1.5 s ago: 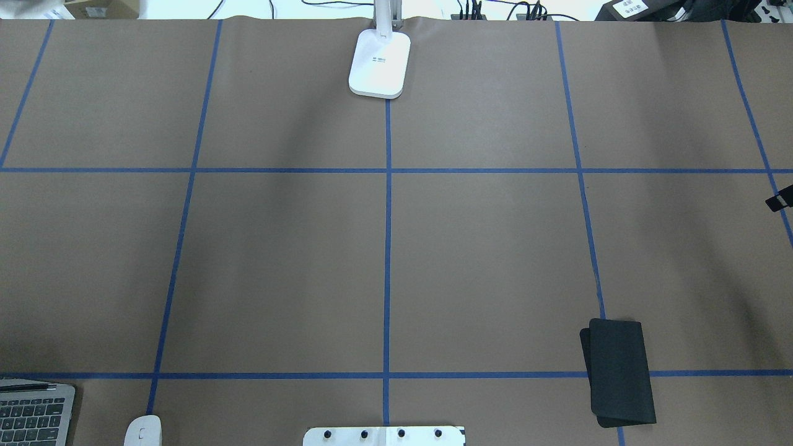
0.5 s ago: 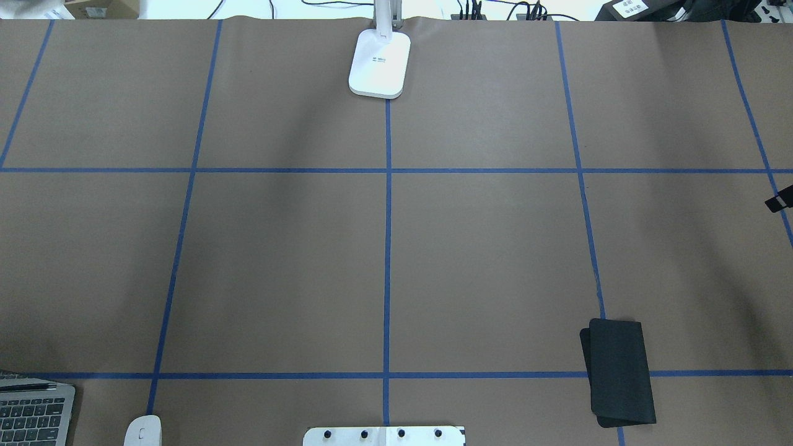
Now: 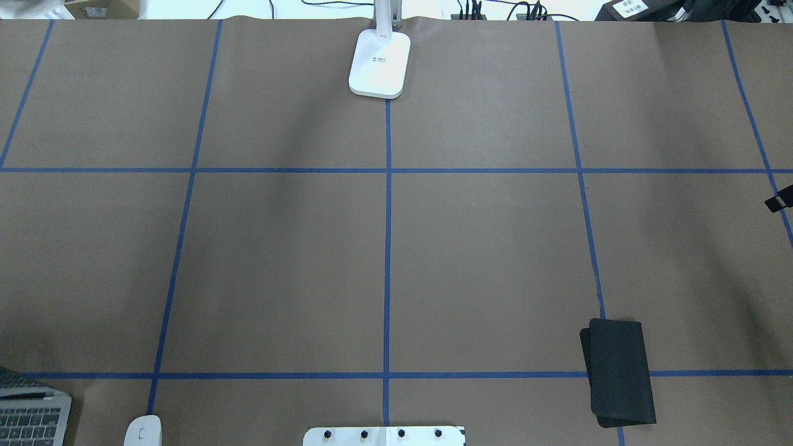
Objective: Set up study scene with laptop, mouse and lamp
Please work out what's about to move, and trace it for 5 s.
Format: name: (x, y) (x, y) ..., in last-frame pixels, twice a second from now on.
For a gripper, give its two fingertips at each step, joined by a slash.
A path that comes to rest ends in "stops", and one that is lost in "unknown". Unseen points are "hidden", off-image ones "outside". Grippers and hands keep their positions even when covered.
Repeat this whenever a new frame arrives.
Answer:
gray laptop: (26, 418) (23, 415) (22, 387) (23, 353) (65, 249) (133, 210) (197, 193) (231, 175) (246, 163) (251, 153) (254, 157)
robot's left gripper: outside outside outside outside outside (94, 126)/(94, 129) (166, 113)/(166, 116) (218, 91)/(218, 94) (239, 73)/(239, 76) (257, 80)/(256, 83) (262, 87)/(262, 89)
robot's right gripper: (771, 207)/outside (771, 207)/outside (766, 204)/outside (746, 188)/(782, 168) (722, 191)/(754, 168) (721, 204)/(754, 187) (732, 220)/(767, 206) (741, 230)/(775, 217) stops

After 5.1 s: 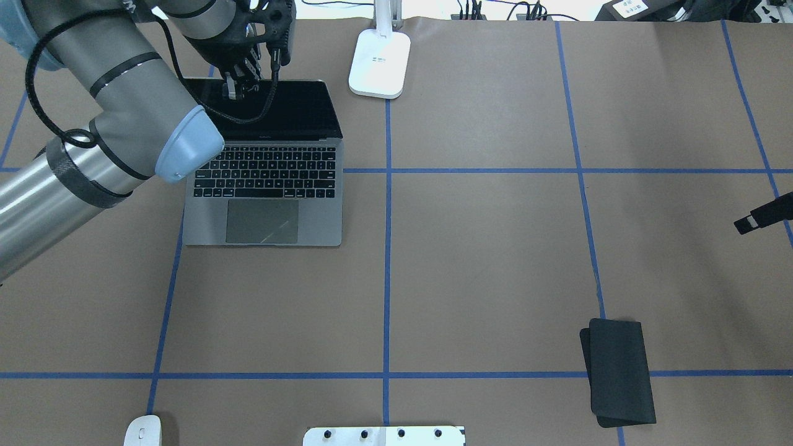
robot's left gripper: (262, 88)/(262, 90) (263, 89)/(262, 92) (264, 81)/(262, 98) (261, 55)/(268, 103) (211, 82)/(228, 130) (120, 129)/(153, 156) (66, 153)/(103, 172) (56, 164)/(92, 182) (51, 167)/(87, 187) stops
robot's right gripper: (740, 228)/(775, 216) (738, 227)/(774, 215) (738, 227)/(773, 214) (725, 221)/(760, 210) (662, 256)/(701, 251) (642, 294)/(685, 292) (633, 336)/(677, 334) (627, 362)/(670, 357) (628, 369)/(664, 364) (630, 371)/(663, 367) (628, 368)/(655, 365)

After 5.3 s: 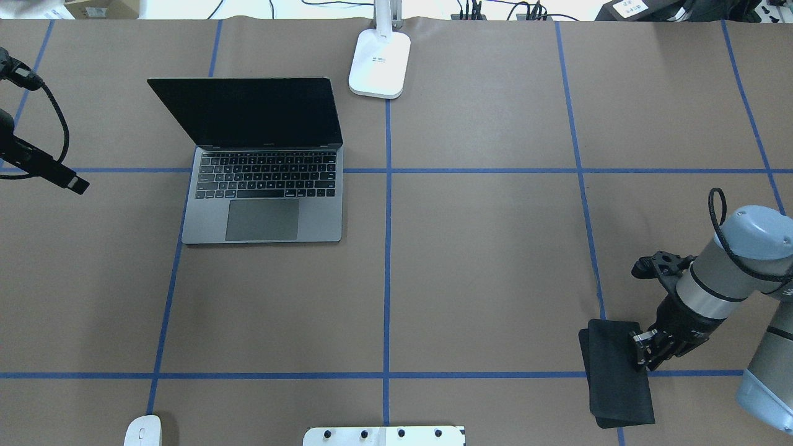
black mouse pad: (617, 373) (615, 374) (617, 366) (617, 355) (597, 295) (550, 222) (486, 171) (437, 133) (432, 136) (434, 173) (436, 208)
robot's left gripper: (49, 168)/(84, 188) (49, 168)/(84, 188) (49, 168)/(83, 189) (49, 168)/(83, 189) (33, 162)/(72, 180) outside/(41, 189) outside/(52, 211) (39, 271)/(91, 261) (48, 289)/(100, 279) (52, 293)/(103, 283) (64, 309)/(115, 302)
robot's right gripper: (633, 367)/(649, 365) (637, 366)/(645, 365) (641, 355)/(643, 355) (641, 344)/(641, 344) (623, 288)/(624, 288) (567, 211)/(568, 211) (497, 149)/(498, 149) (436, 107)/(437, 107) (433, 105)/(435, 104) (441, 120)/(449, 118) (438, 131)/(484, 120)

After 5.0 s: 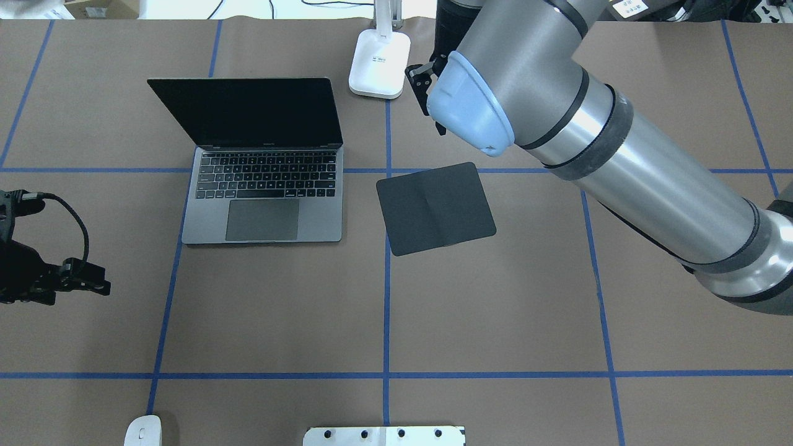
robot's left gripper: (63, 308)/(114, 301) (87, 358)/(139, 352) (88, 412)/(144, 406) outside outside outside outside outside outside stops
robot's right gripper: (438, 131)/(483, 120) (446, 141)/(502, 123) (457, 167)/(509, 145) (481, 177)/(532, 152) (485, 180)/(535, 154) stops

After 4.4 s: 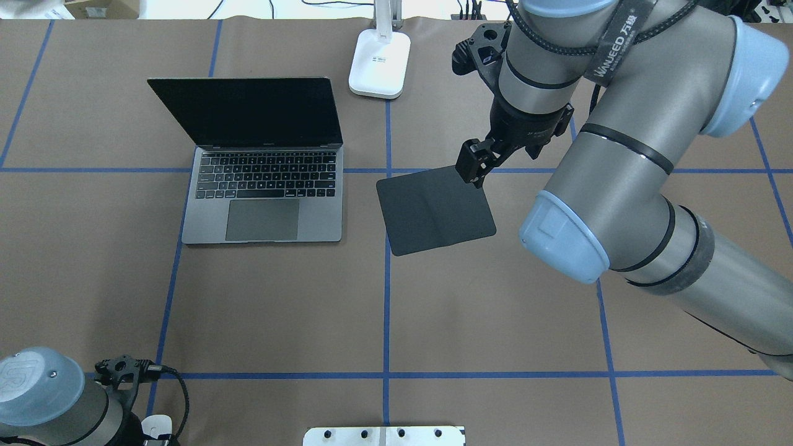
white computer mouse: (154, 436) (155, 430) (156, 425) (172, 382) (188, 352) (255, 287) (310, 240) (367, 203) (393, 187) (402, 182) (406, 183)
robot's left gripper: outside outside outside/(174, 445) (147, 397)/(181, 396) (193, 345)/(226, 343) (249, 285)/(283, 284) (304, 246)/(338, 245) (354, 212)/(386, 210) (383, 192)/(415, 190) (393, 184)/(424, 182) (391, 185)/(426, 182)
robot's right gripper: (477, 182)/(528, 155) (479, 183)/(529, 156) (479, 183)/(529, 156) (482, 183)/(532, 156) (490, 183)/(540, 158) (499, 179)/(548, 154) (504, 177)/(554, 152) (513, 171)/(563, 149) (526, 163)/(577, 142) (561, 148)/(612, 128) (572, 136)/(622, 122)

